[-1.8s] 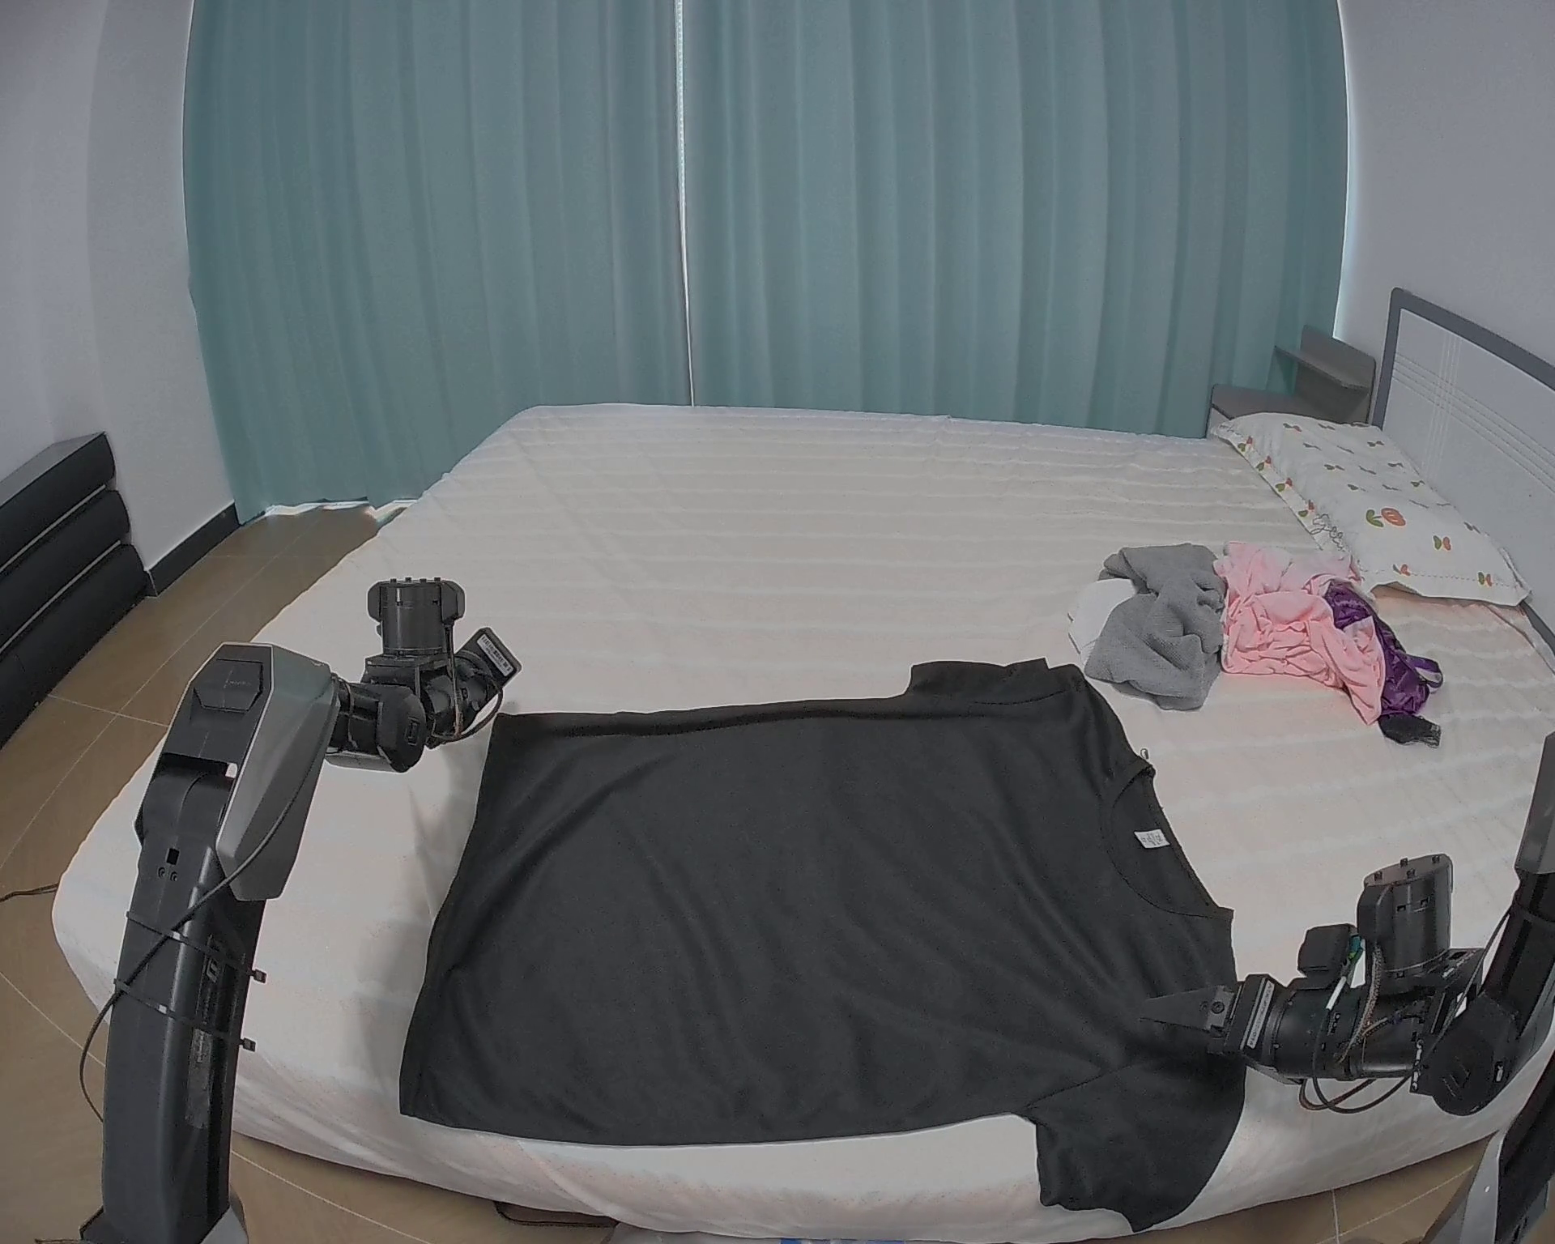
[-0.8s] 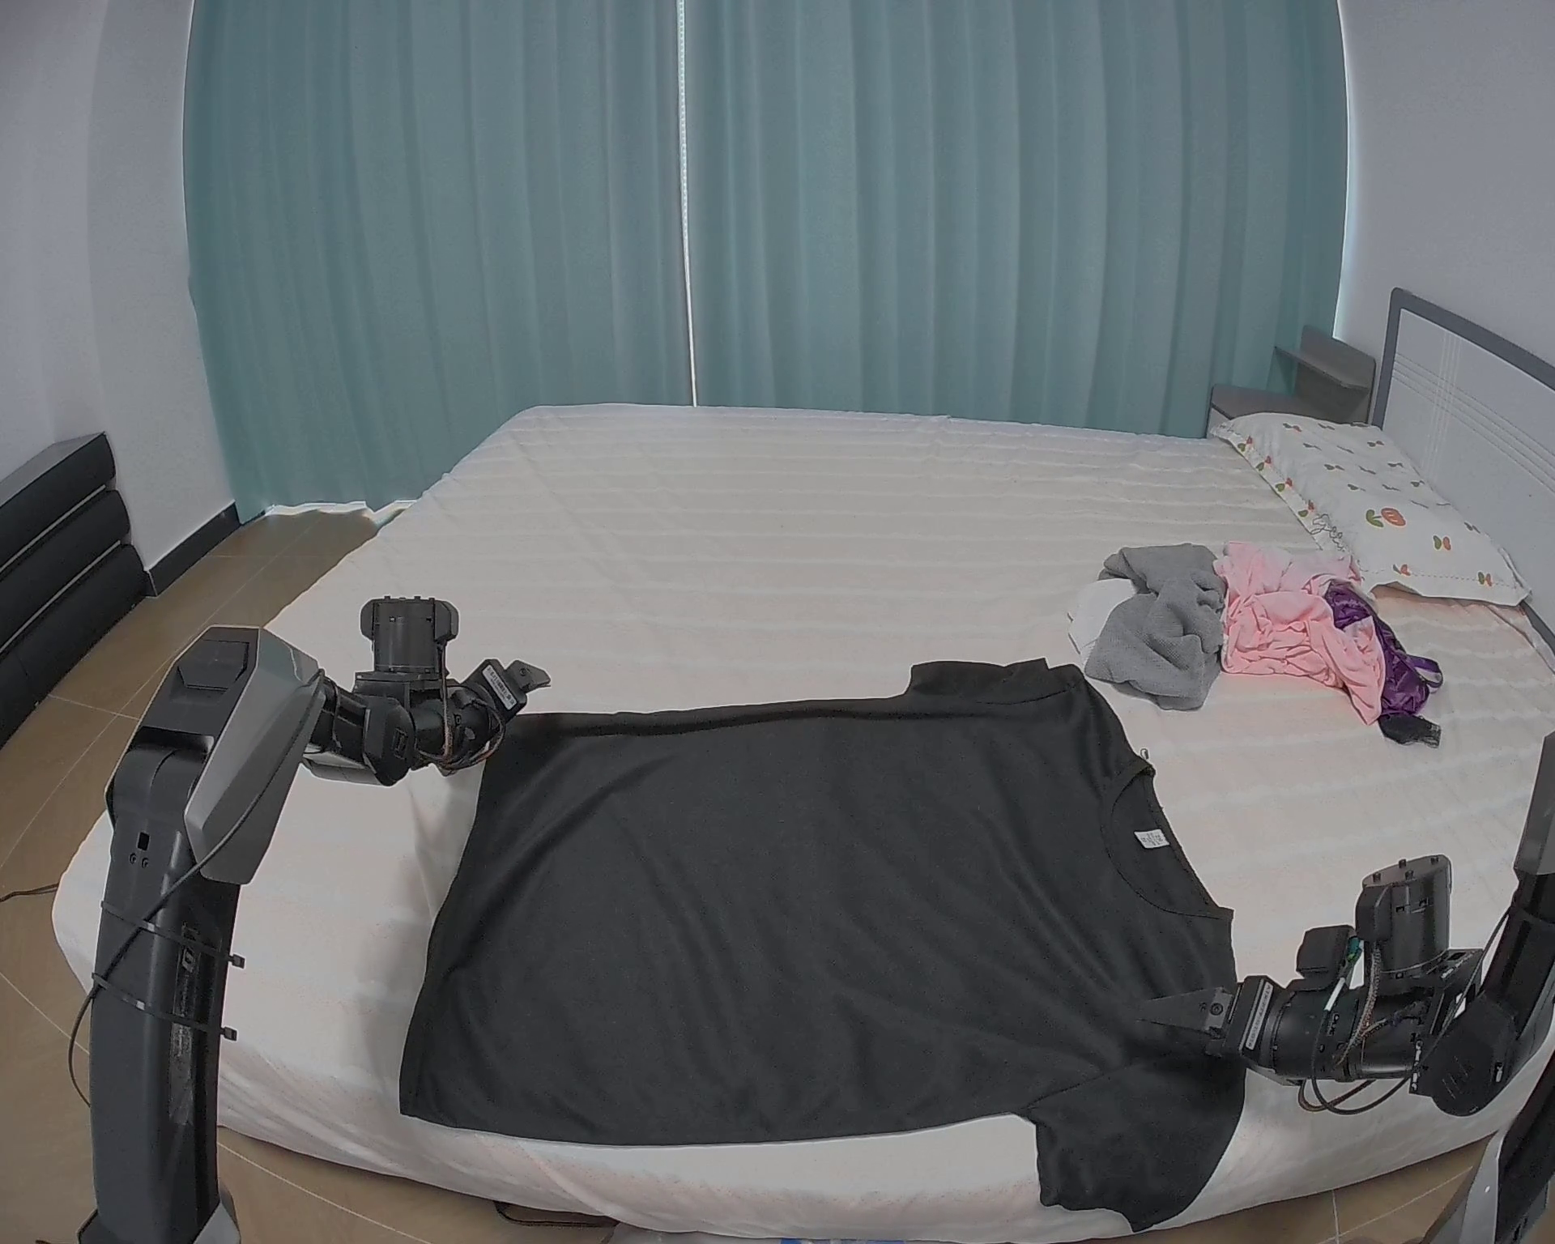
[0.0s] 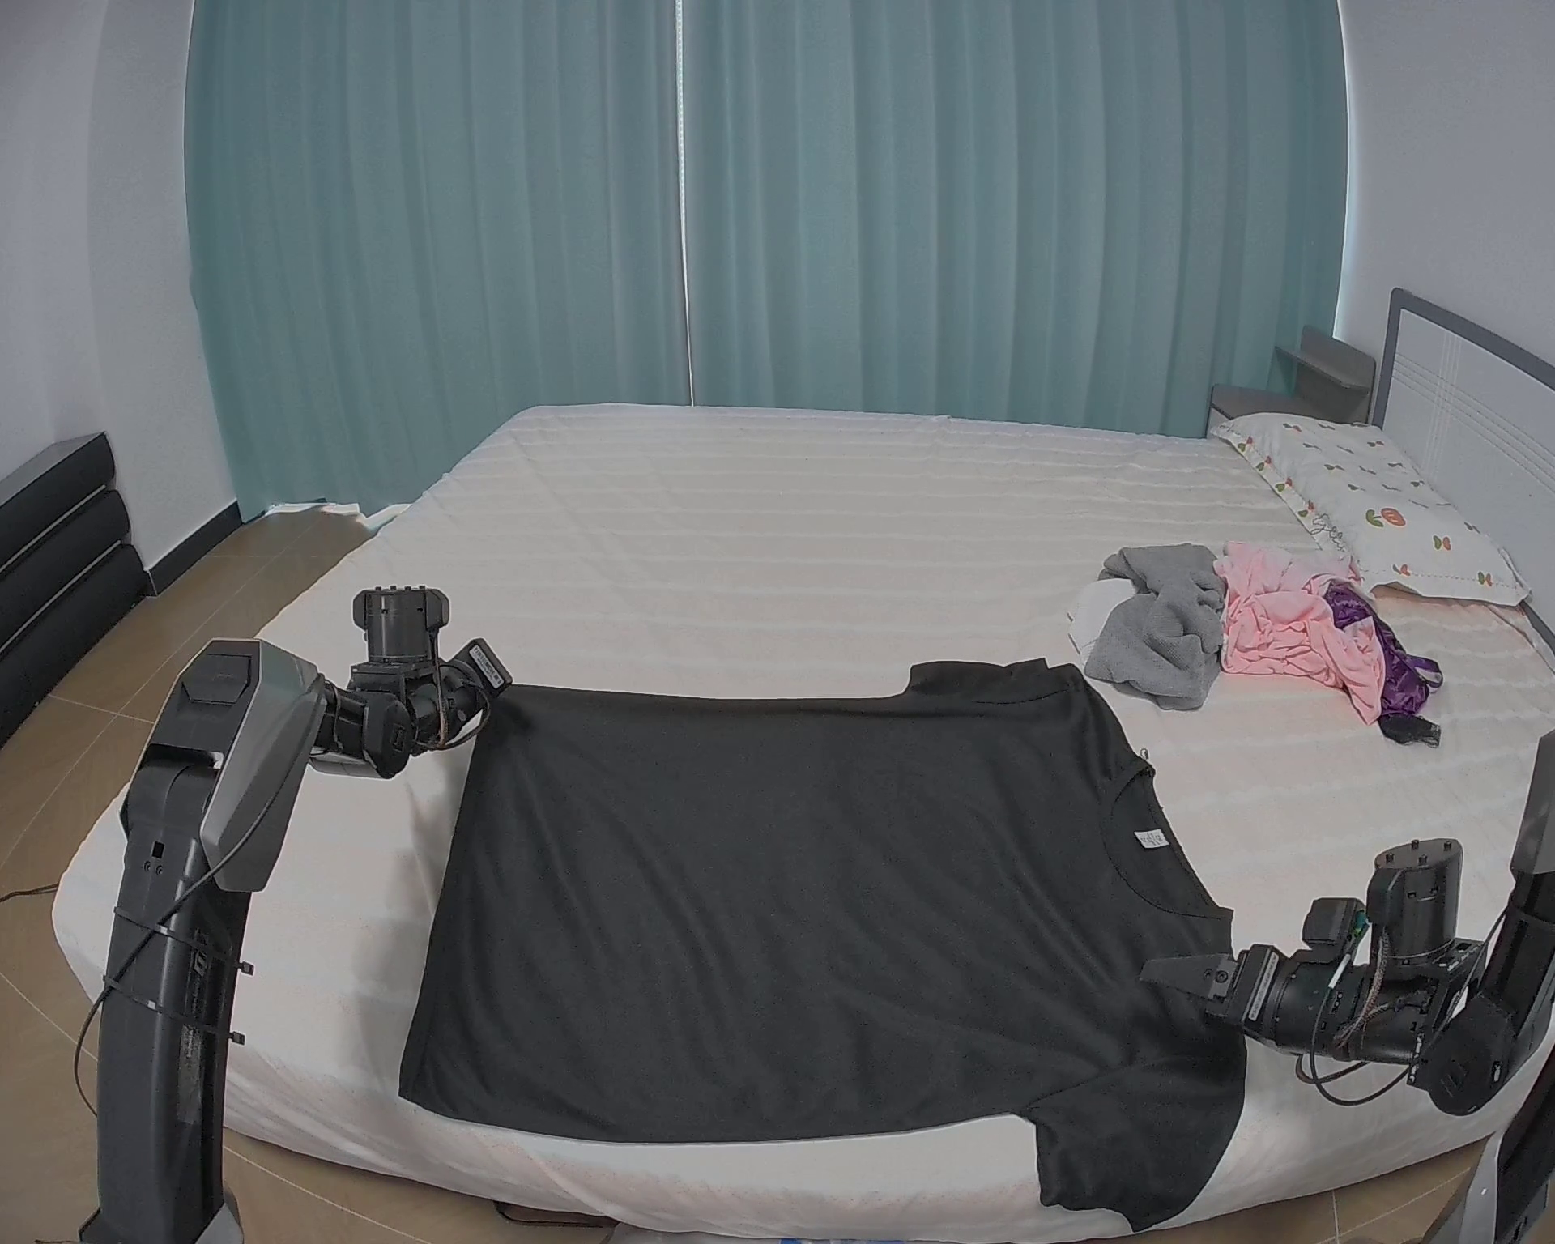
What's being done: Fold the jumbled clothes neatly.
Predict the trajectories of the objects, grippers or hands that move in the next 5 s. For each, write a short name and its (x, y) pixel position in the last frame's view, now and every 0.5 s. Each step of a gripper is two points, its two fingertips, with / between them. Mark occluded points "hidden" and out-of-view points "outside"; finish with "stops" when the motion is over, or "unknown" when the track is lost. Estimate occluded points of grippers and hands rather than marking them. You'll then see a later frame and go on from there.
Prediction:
robot's left gripper: (487, 682)/(490, 679) (482, 673)/(485, 670) (480, 678)/(484, 675) (484, 678)/(488, 675) (491, 678)/(495, 675) (493, 675)/(496, 672) (494, 655)/(497, 652) (497, 662)/(501, 659) (469, 702)/(532, 649) (430, 752)/(497, 688) (389, 907)/(463, 834)
robot's right gripper: (1150, 971)/(1213, 1007) (1127, 831)/(1190, 874) (1073, 721)/(1137, 770) (1095, 681)/(1157, 733) (1081, 706)/(1129, 745) (1116, 695)/(1119, 699) (1146, 663)/(1149, 666) (1142, 690)/(1145, 693) (1114, 672)/(1169, 729) (1141, 729)/(1200, 791) (1159, 897)/(1226, 949)

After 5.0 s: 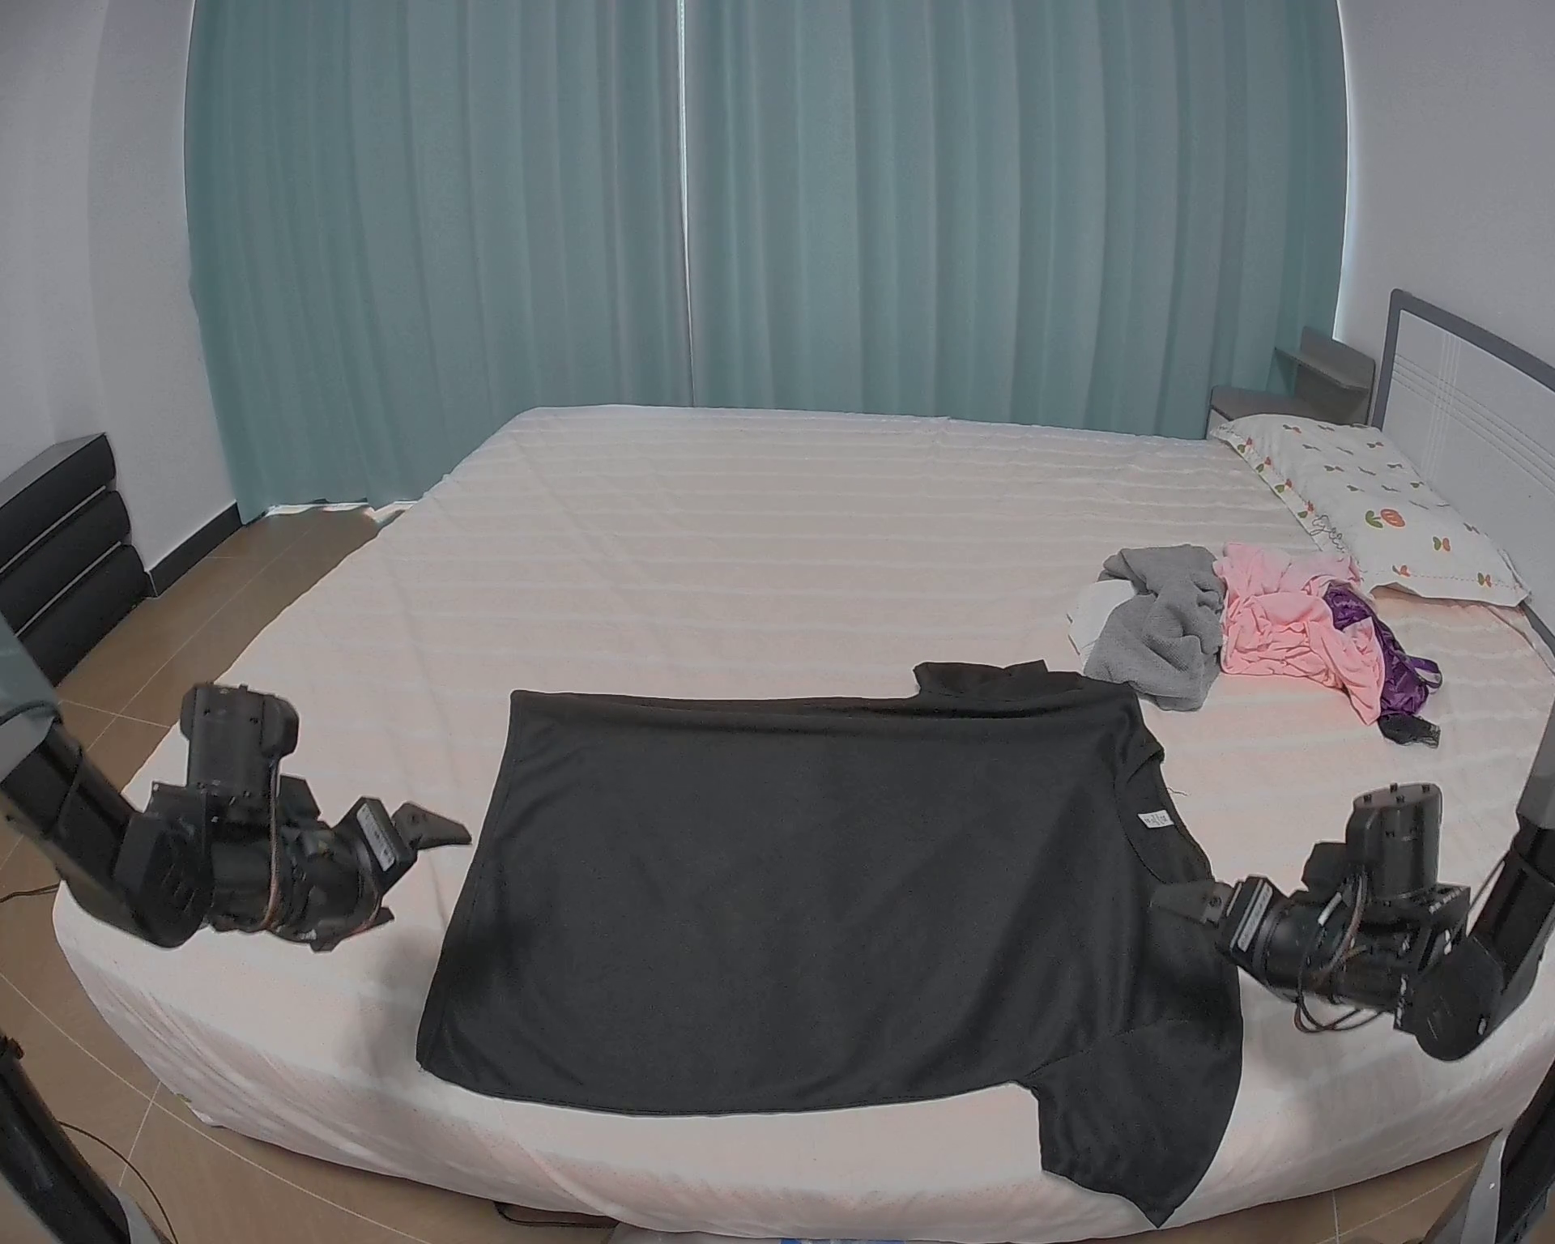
black T-shirt: (845, 897) (844, 888) (845, 862) (827, 848) (802, 854) stops
robot's left gripper: (389, 907)/(463, 834) (378, 979)/(450, 906) (392, 990)/(461, 916) (404, 992)/(472, 912) (411, 999)/(476, 919) (398, 1028)/(468, 963) (396, 1045)/(468, 985) (389, 1028)/(461, 968) (392, 1015)/(448, 950) (401, 999)/(404, 995) (385, 982)/(388, 978)
robot's right gripper: (1159, 897)/(1226, 949) (1159, 973)/(1226, 1018) (1158, 975)/(1225, 1019) (1157, 977)/(1224, 1022) (1153, 985)/(1221, 1029) (1149, 993)/(1218, 1037) (1147, 998)/(1216, 1041) (1146, 999)/(1216, 1042) (1146, 1000)/(1216, 1043) (1146, 1003)/(1216, 1045) (1139, 983)/(1206, 1030)

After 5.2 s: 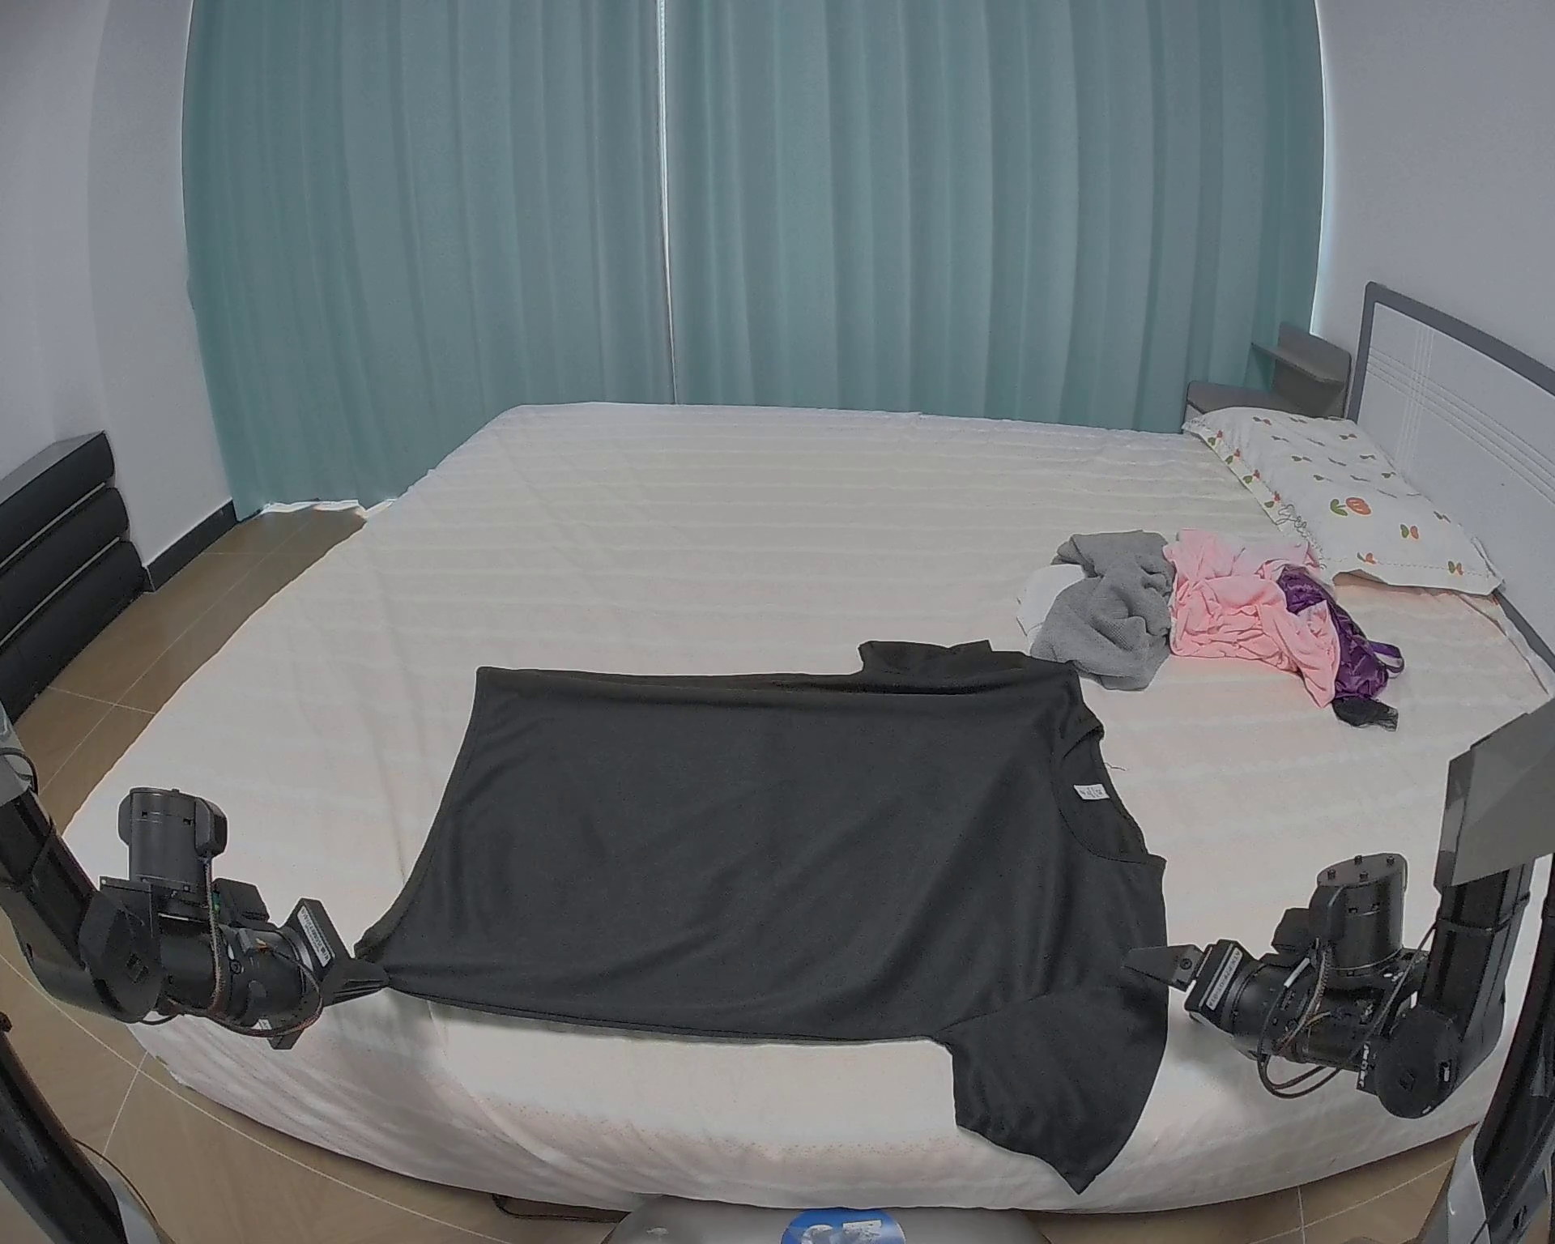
black T-shirt: (790, 850) (790, 850) (790, 850) (790, 850) (790, 850) (790, 850) (791, 850) (794, 853) (794, 870) (796, 898) (797, 921)
robot's left gripper: (381, 979)/(384, 975) (381, 979)/(384, 975) (382, 986)/(385, 982) (382, 985)/(386, 981) (382, 986)/(386, 982) (382, 985)/(386, 981) (382, 984)/(385, 980) (375, 983)/(379, 980) (352, 1023)/(357, 1021) (345, 1056)/(349, 1054) (332, 1083)/(337, 1083)
robot's right gripper: (1133, 960)/(1198, 1010) (1141, 974)/(1150, 981) (1127, 934)/(1130, 937) (1120, 923)/(1186, 966) (1095, 1004)/(1165, 1034) (1078, 1006)/(1146, 1039) (1138, 1010)/(1142, 1012) (1151, 1028)/(1154, 1030) (1173, 1057)/(1177, 1058) (1193, 1085)/(1197, 1086) (1213, 1111)/(1217, 1111)

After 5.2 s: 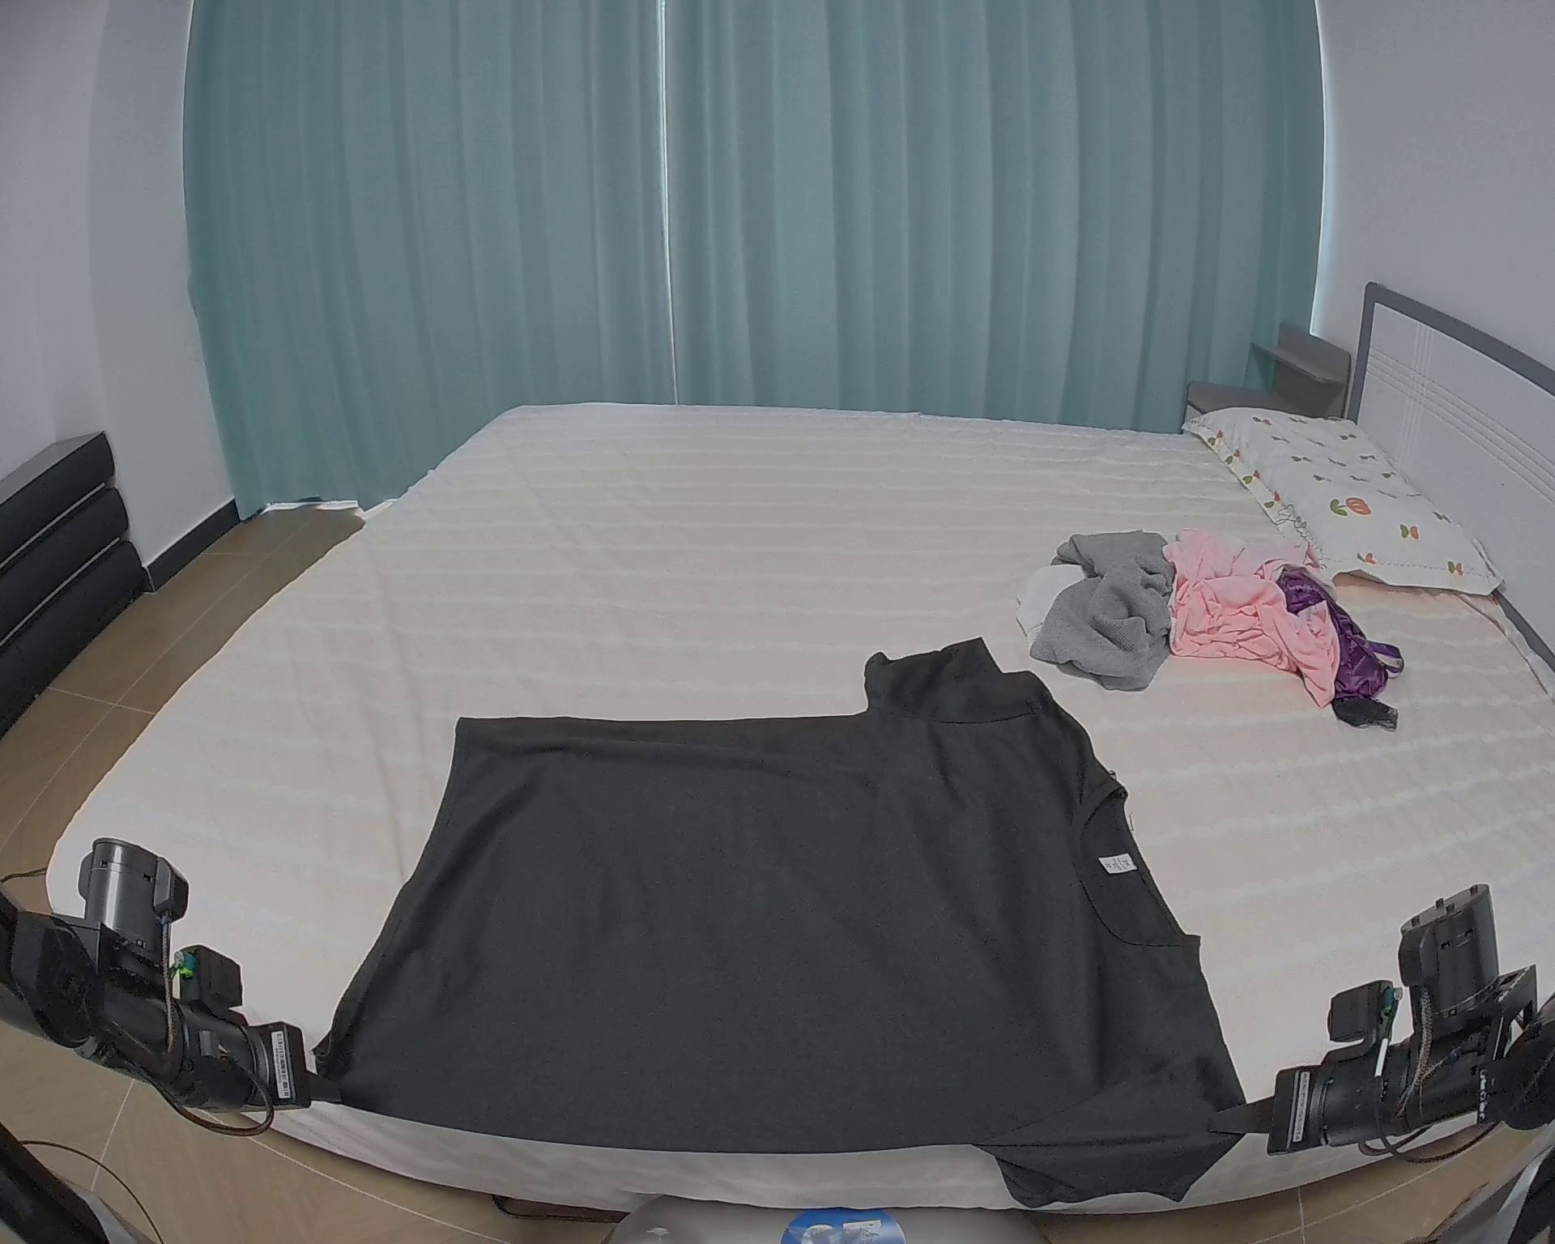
black T-shirt: (797, 928) (798, 918) (799, 908) (799, 897) stops
robot's left gripper: (330, 1091)/(335, 1091) (322, 1125)/(328, 1125) (315, 1037)/(320, 1036) (348, 935)/(353, 933) (336, 929)/(341, 927) (334, 915)/(339, 912) (358, 906)/(363, 903) (379, 897)/(383, 894) (404, 900)/(409, 897) (375, 932)/(458, 878) (347, 922)/(423, 858)
robot's right gripper: (1217, 1120)/(1221, 1120) (1229, 1137)/(1234, 1137) (1220, 1057)/(1224, 1057) (1216, 968)/(1221, 969) (1220, 950)/(1224, 951) (1208, 926)/(1212, 927) (1177, 894)/(1181, 895) (1159, 884)/(1163, 886) (1139, 890)/(1142, 892) (1115, 890)/(1154, 907) (1122, 892)/(1191, 934)

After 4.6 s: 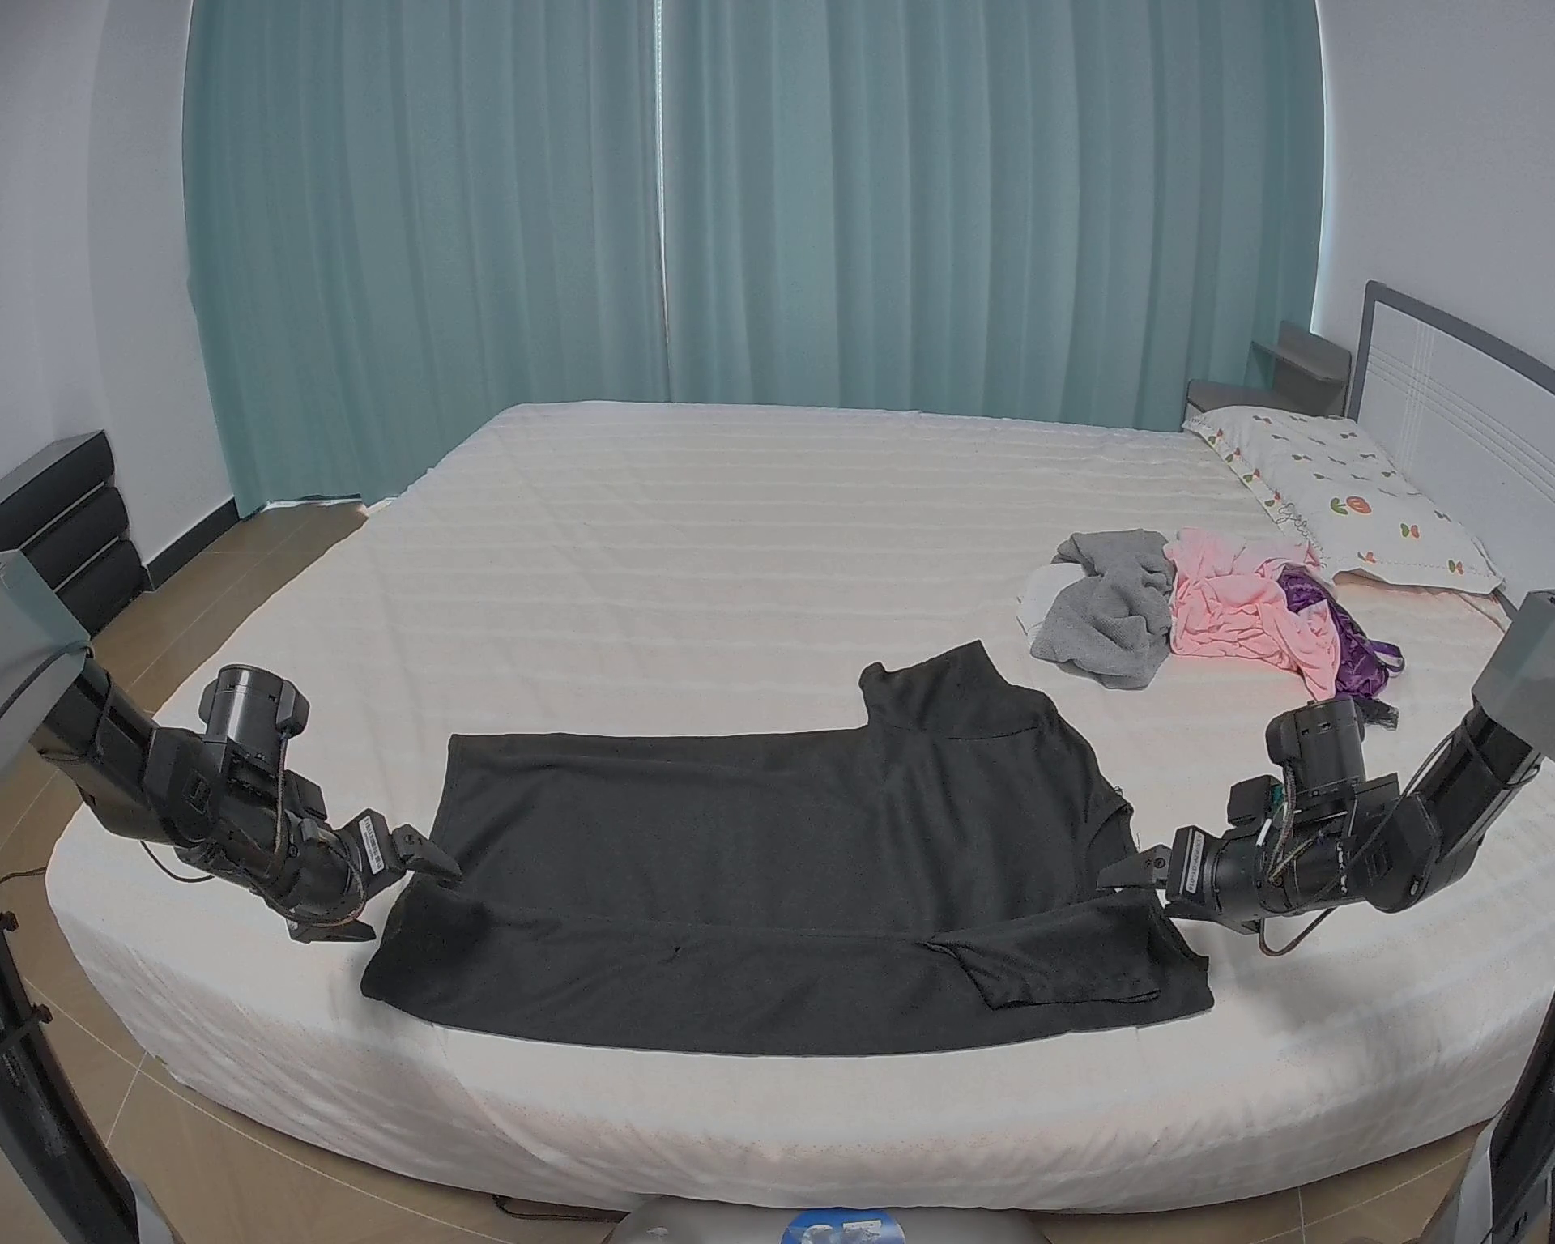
black T-shirt: (799, 884) (799, 884) (794, 886) (785, 893) (774, 903) (763, 914) stops
robot's left gripper: (373, 930)/(455, 875) (344, 929)/(419, 863) (351, 952)/(417, 875) (351, 943)/(418, 866) (344, 941)/(411, 865) (328, 909)/(400, 839) (341, 903)/(415, 838) (375, 892)/(379, 888) (351, 879)/(355, 876) (353, 880)/(357, 876) (330, 901)/(389, 842)
robot's right gripper: (1106, 882)/(1170, 910) (1126, 890)/(1192, 932) (1129, 905)/(1183, 960) (1127, 918)/(1182, 973) (1127, 918)/(1181, 972) (1127, 919)/(1181, 973) (1124, 921)/(1179, 975) (1124, 914)/(1179, 968) (1104, 879)/(1158, 930) (1062, 890)/(1121, 934) (1087, 929)/(1090, 930)

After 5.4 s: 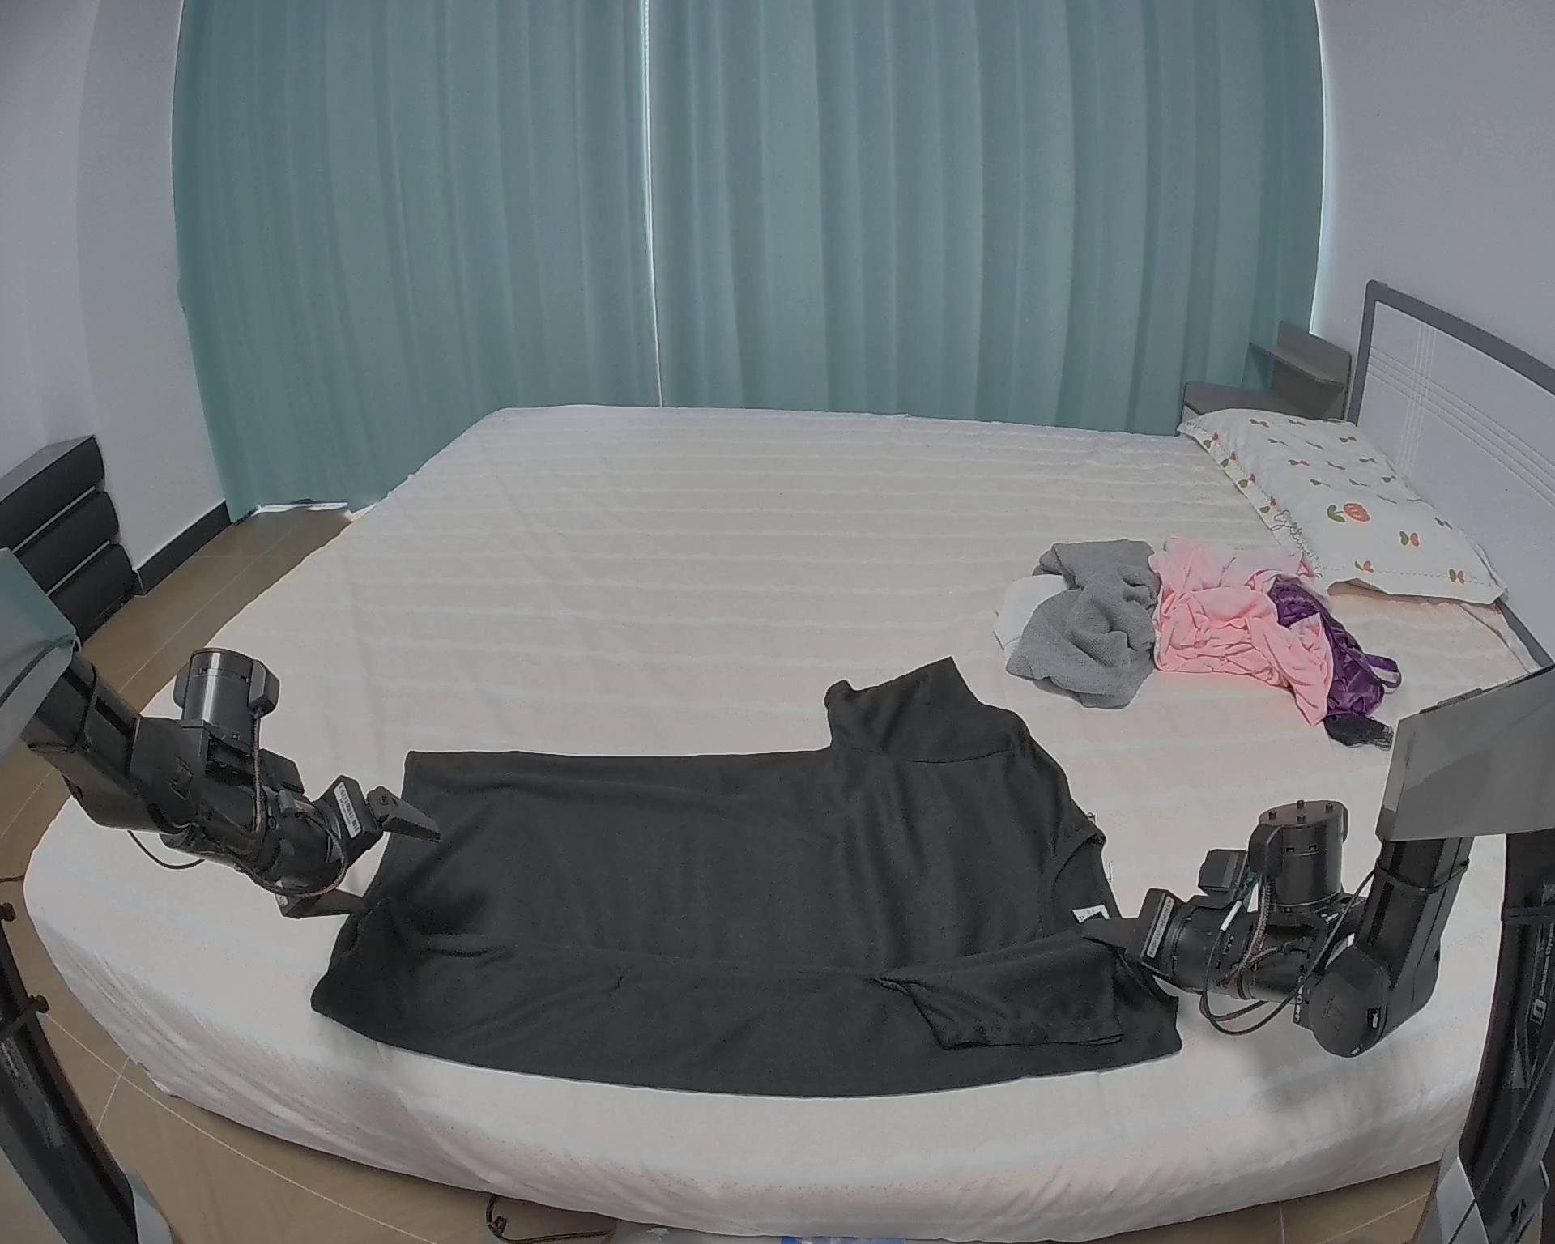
black T-shirt: (761, 916) (761, 916) (761, 916) (761, 916) (761, 914) (761, 909) (761, 906) (761, 906) (760, 900) (759, 883) (758, 867)
robot's left gripper: (362, 901)/(434, 834) (357, 893)/(434, 832) (364, 911)/(441, 852) (375, 893)/(380, 889) (347, 893)/(351, 890) (340, 887)/(344, 883) (353, 902)/(357, 898) (322, 931)/(389, 865) (301, 964)/(359, 884) (304, 983)/(360, 901) (304, 975)/(357, 888)
robot's right gripper: (1089, 929)/(1093, 931) (1090, 928)/(1094, 930) (1091, 926)/(1094, 927) (1092, 924)/(1095, 926) (1094, 901)/(1097, 903) (1096, 883)/(1100, 885) (1086, 876)/(1089, 878) (1065, 852)/(1125, 892) (1072, 891)/(1129, 947) (1076, 935)/(1132, 990) (1051, 917)/(1111, 972)

